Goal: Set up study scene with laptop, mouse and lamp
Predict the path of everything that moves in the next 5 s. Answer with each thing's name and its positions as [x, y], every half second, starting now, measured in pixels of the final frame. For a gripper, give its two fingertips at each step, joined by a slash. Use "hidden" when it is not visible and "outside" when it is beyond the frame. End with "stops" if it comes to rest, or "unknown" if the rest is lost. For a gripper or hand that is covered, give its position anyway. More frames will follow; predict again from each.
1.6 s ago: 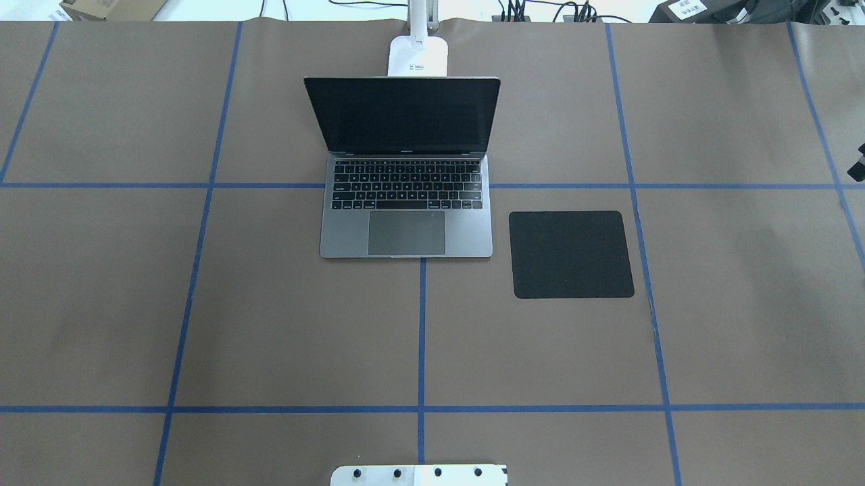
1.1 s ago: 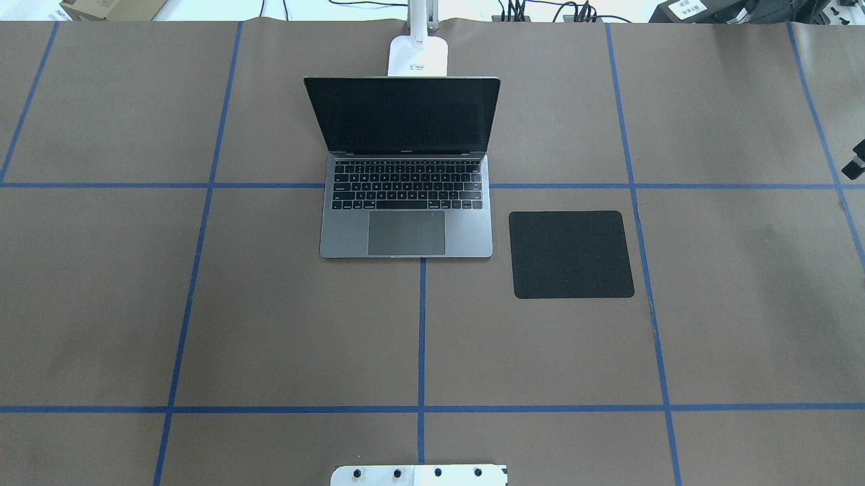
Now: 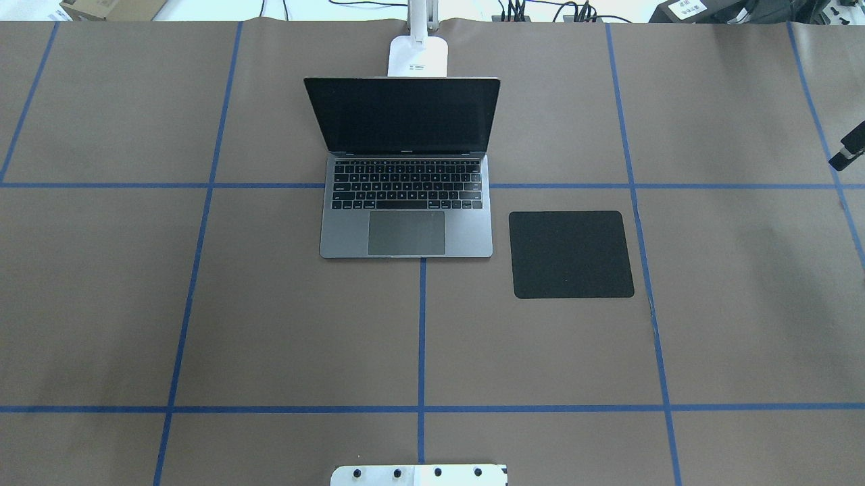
robot's left gripper: outside/[0, 458] outside/[17, 483] outside outside outside outside outside outside outside outside outside

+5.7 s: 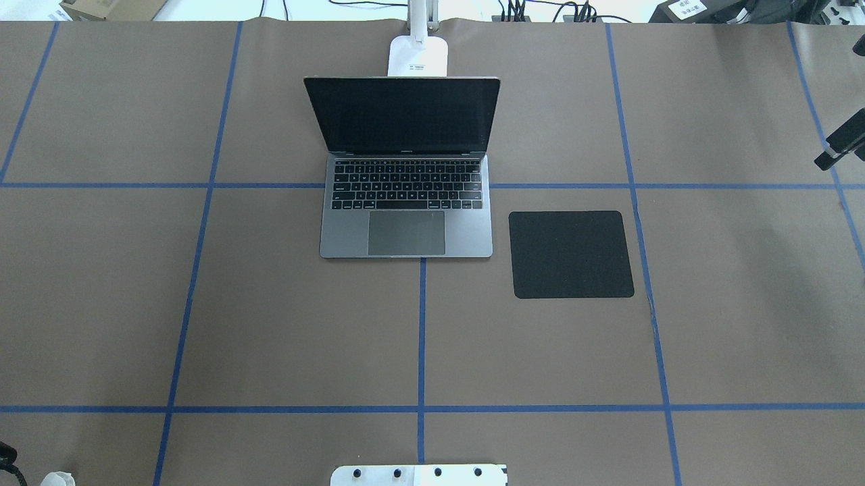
white computer mouse: [57, 483] [91, 474] [121, 463] [167, 446] [239, 425] [321, 404] [400, 370] [445, 337] [484, 304] [531, 271] hidden
robot's left gripper: outside [107, 469]/[132, 481] [143, 446]/[166, 458] [192, 424]/[216, 435] [247, 408]/[272, 417] [326, 391]/[354, 400] [400, 361]/[430, 367] [429, 325]/[460, 330] [473, 299]/[505, 302] [525, 263]/[558, 262] [553, 246]/[585, 243]
robot's right gripper: [818, 168]/[854, 159] [813, 171]/[849, 163] [810, 173]/[845, 166] [807, 175]/[843, 167] stops

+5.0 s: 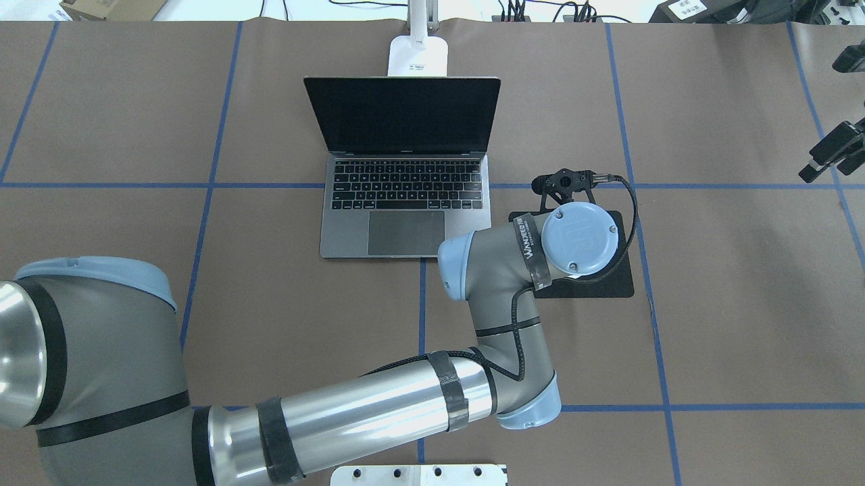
robot's left gripper: [552, 246]/[585, 244] [558, 242]/[590, 238] [552, 245]/[583, 239] [558, 243]/[590, 239] [556, 245]/[587, 242] [551, 249]/[585, 245] [549, 249]/[598, 244] [549, 226]/[600, 220] [474, 199]/[524, 195] [345, 178]/[393, 179] [201, 166]/[246, 172]
robot's right gripper: [805, 179]/[840, 172] [802, 180]/[836, 174] [801, 180]/[836, 174] [800, 179]/[834, 174] [801, 180]/[835, 176] [801, 181]/[835, 177] [798, 177]/[831, 173] [793, 170]/[827, 165] [790, 163]/[824, 157] [794, 156]/[832, 148] [802, 153]/[841, 143]

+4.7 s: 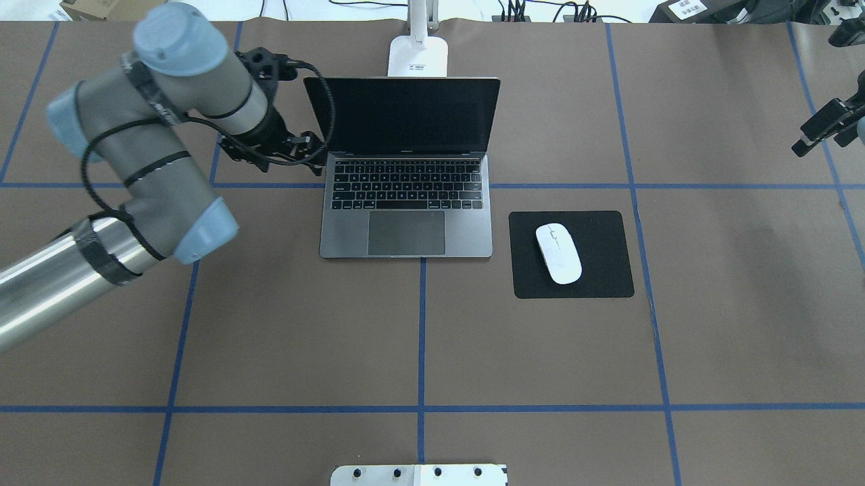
robot's left gripper: [287, 168]/[334, 172] [130, 167]/[176, 174] [8, 184]/[57, 192] outside/[11, 203] outside outside outside stops
robot's right gripper: [798, 154]/[836, 145] [806, 154]/[846, 143] [836, 164]/outside outside outside [864, 174]/outside outside [863, 179]/outside stops

